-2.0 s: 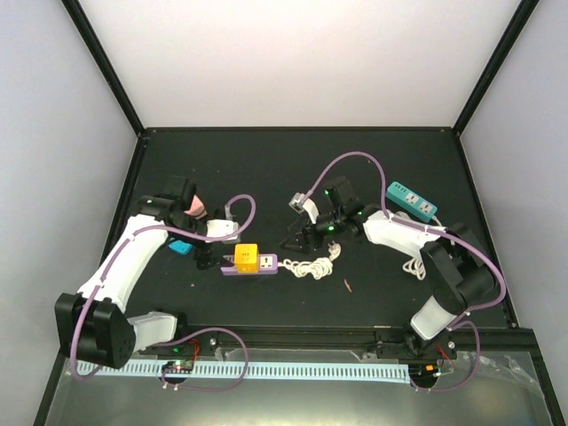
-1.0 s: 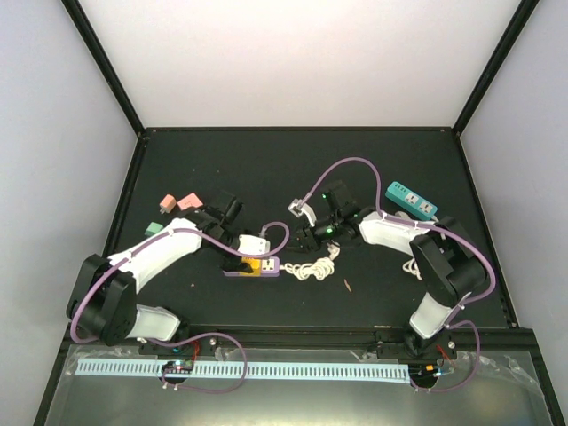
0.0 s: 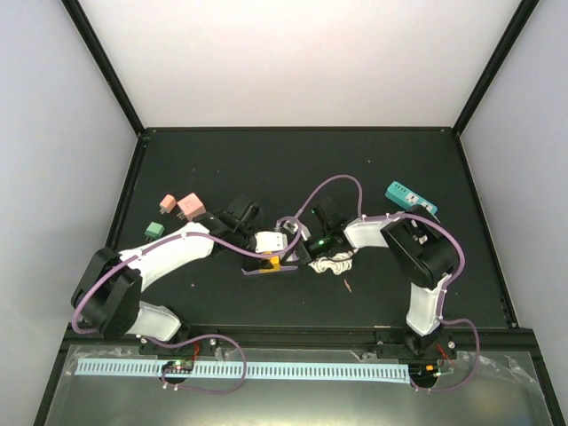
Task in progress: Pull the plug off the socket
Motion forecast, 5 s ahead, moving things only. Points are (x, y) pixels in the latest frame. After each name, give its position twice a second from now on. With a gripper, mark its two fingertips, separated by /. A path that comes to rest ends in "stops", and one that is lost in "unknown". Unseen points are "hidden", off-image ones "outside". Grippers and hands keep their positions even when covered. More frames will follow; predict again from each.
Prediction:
yellow cube plug: (269, 261) (268, 261) (265, 262) (263, 257) (260, 252) (257, 249) (249, 249) (217, 256) (178, 263) (160, 266) (162, 267)
left gripper: (269, 268)/(271, 252) (268, 268)/(270, 252) (266, 269)/(268, 253) (263, 264)/(265, 248) (260, 259)/(262, 243) (257, 257)/(258, 240) (249, 257)/(249, 240) (215, 263)/(220, 248) (175, 265)/(188, 266) (162, 259)/(167, 274) (164, 258)/(170, 275)

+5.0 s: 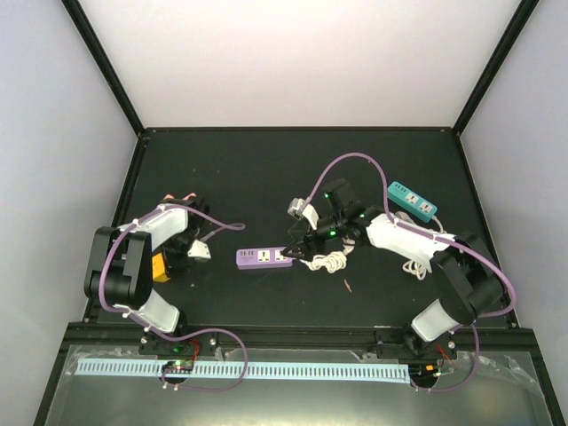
purple power strip with white cord: (264, 258) (264, 258) (264, 258) (264, 258) (264, 258) (265, 257) (272, 251) (313, 232) (345, 221) (363, 216) (364, 216)
left gripper: (164, 258)/(169, 275) (169, 257)/(177, 276) (181, 257)/(203, 250) (190, 248)/(211, 230) (196, 252)/(215, 234) (197, 253)/(217, 234) (198, 253)/(218, 234) (201, 251)/(223, 232) (206, 247)/(227, 229) (213, 228)/(233, 211) (213, 201)/(230, 181)
right gripper: (280, 253)/(295, 259) (280, 253)/(295, 259) (276, 252)/(292, 259) (268, 259)/(285, 265) (271, 254)/(281, 267) (277, 250)/(278, 266) (287, 245)/(286, 260) (330, 229)/(324, 242) (360, 220)/(351, 231) (372, 208)/(370, 219) (369, 183)/(381, 201)

